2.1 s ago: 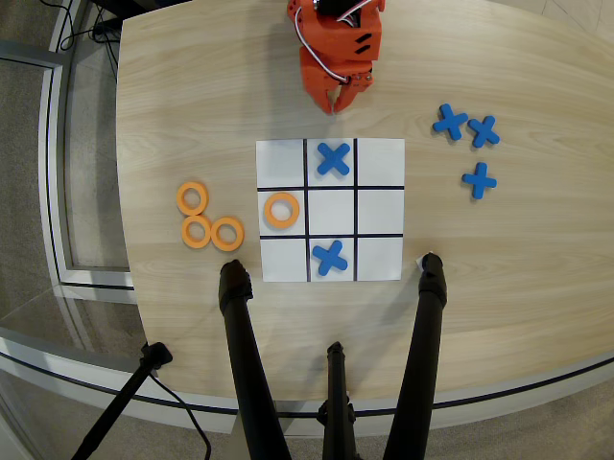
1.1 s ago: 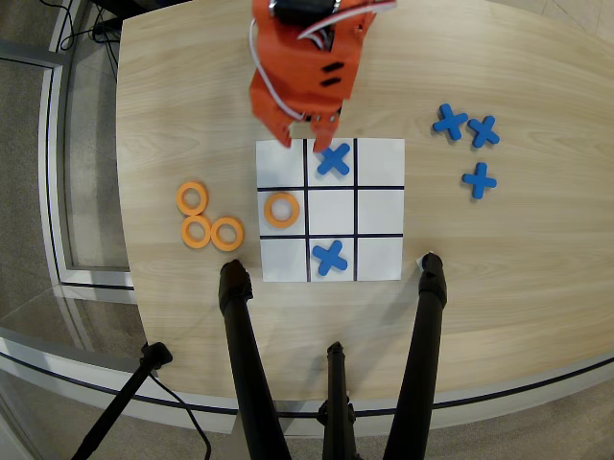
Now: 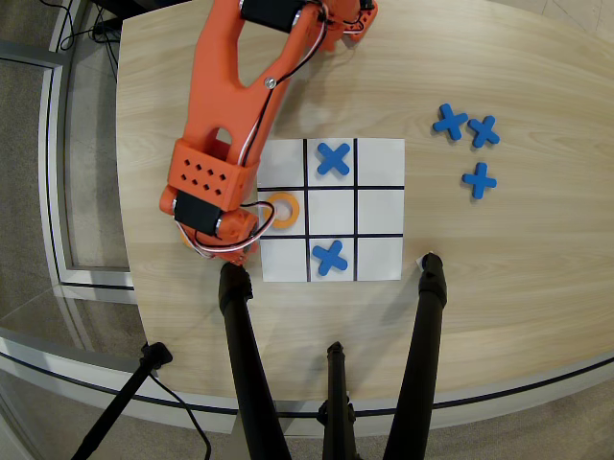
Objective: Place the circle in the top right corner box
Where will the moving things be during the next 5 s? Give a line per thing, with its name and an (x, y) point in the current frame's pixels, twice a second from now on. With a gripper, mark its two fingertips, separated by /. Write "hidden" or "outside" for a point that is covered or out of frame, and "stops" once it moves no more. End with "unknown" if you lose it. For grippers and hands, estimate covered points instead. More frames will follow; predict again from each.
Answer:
gripper: (227, 237)/(247, 248) (226, 232)/(245, 242) (231, 236)/(249, 246) (233, 231)/(252, 242) (237, 221)/(256, 232) (243, 208)/(253, 213) (241, 190)/(251, 196) (236, 169)/(247, 175) (217, 134)/(228, 140) (203, 121)/(206, 123) (197, 116)/(200, 117)

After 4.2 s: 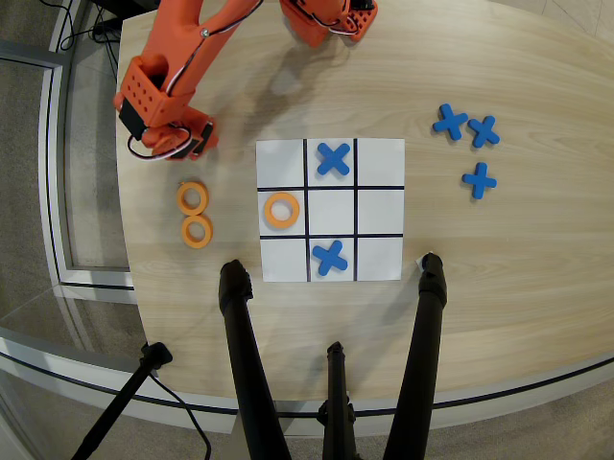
gripper: (208, 124)/(218, 130) (201, 119)/(204, 121) (211, 135)/(214, 137) (301, 263)/(305, 266) (304, 276)/(307, 278) (298, 270)/(301, 271) (297, 270)/(300, 272) (297, 269)/(301, 272) (296, 267)/(302, 270) (294, 273)/(304, 279) (327, 225)/(344, 228)

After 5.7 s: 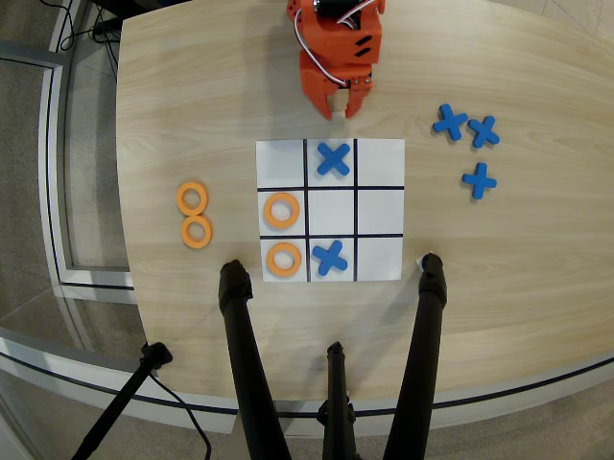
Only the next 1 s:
gripper: (332, 117)/(344, 117) (311, 111)/(311, 111) (236, 22)/(236, 22)

